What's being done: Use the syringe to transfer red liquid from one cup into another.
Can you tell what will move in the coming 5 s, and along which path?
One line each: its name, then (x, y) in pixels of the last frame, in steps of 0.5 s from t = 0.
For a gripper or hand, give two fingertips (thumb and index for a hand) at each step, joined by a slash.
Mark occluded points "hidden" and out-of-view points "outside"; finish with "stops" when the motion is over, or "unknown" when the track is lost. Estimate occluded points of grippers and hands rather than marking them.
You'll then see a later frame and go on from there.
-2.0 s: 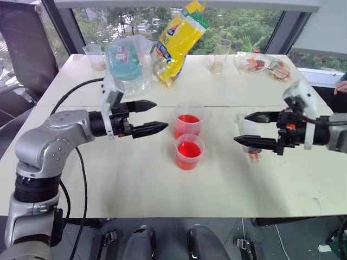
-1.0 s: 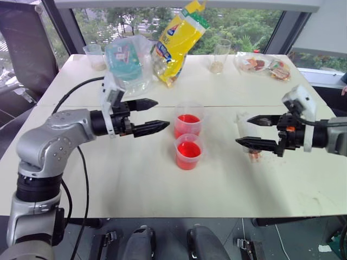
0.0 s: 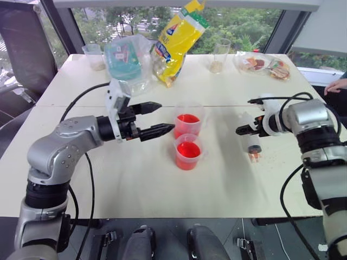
clear plastic syringe: (249, 135) (253, 135) (223, 110) (194, 86) (190, 100) (188, 102) (187, 103) (185, 103) (184, 103) (184, 101) (183, 100)
left gripper: (162, 105)/(175, 126) (157, 105)/(170, 125) (154, 95)/(166, 115) (151, 85)/(163, 105) (159, 81)/(172, 99) (177, 79)/(191, 94) (186, 79)/(200, 95) (185, 81)/(190, 83) (183, 80)/(188, 82) (182, 76)/(186, 78) (181, 73)/(185, 75)
right gripper: (252, 122)/(236, 132) (250, 122)/(240, 130) (224, 99)/(212, 104) (198, 76)/(184, 78) (194, 91)/(179, 95) (192, 93)/(178, 99) (191, 95)/(177, 102) (189, 96)/(175, 103) stops
human hand: (330, 90)/(325, 95) (319, 90)/(313, 93) (320, 91)/(314, 93) (320, 91)/(314, 93) (324, 91)/(318, 96) (332, 89)/(327, 94) (341, 90)/(337, 94) (337, 90)/(332, 94) (326, 91)/(321, 96) (318, 92)/(312, 92) (317, 93)/(311, 90)

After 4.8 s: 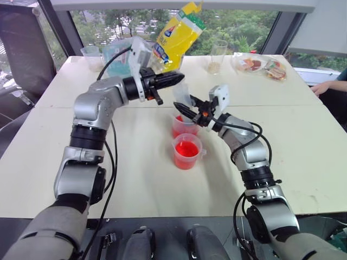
clear plastic syringe: (183, 101) (183, 100) (187, 90) (191, 81) (191, 92) (188, 111) (190, 110) (190, 110) (187, 113) (186, 114) (188, 107)
left gripper: (181, 74)/(185, 76) (181, 71)/(185, 74) (169, 70)/(178, 78) (158, 69)/(170, 82) (156, 66)/(170, 81) (166, 63)/(178, 79) (180, 65)/(189, 74) (188, 68)/(194, 72) (184, 73)/(190, 76) (183, 76)/(189, 79) (174, 78)/(182, 90)
right gripper: (187, 94)/(173, 102) (187, 94)/(173, 102) (191, 86)/(175, 95) (195, 78)/(178, 87) (195, 88)/(177, 97) (191, 105)/(175, 114) (194, 104)/(177, 113) (193, 104)/(177, 113) (190, 103)/(173, 112) (189, 102)/(172, 111) (192, 96)/(175, 105)
human hand: (317, 93)/(311, 90) (317, 94)/(311, 91) (326, 92)/(320, 92) (334, 91)/(330, 94) (341, 90)/(337, 95) (341, 90)/(337, 95) (331, 91)/(327, 95) (323, 91)/(317, 95) (319, 92)/(313, 93) (318, 92)/(313, 92) (321, 92)/(315, 94)

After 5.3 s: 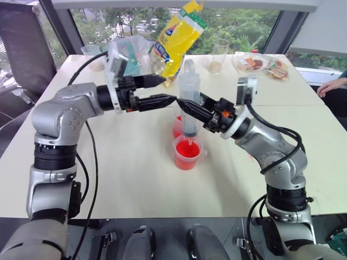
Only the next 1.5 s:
clear plastic syringe: (190, 102) (221, 85) (250, 133) (248, 134)
left gripper: (166, 79)/(177, 98) (160, 92)/(171, 110) (160, 102)/(172, 121) (158, 109)/(170, 128)
right gripper: (194, 90)/(176, 99) (224, 73)/(209, 80) (249, 119)/(237, 125) (250, 116)/(233, 123)
human hand: (323, 93)/(317, 96) (330, 91)/(325, 94) (333, 90)/(329, 93) (336, 90)/(331, 94)

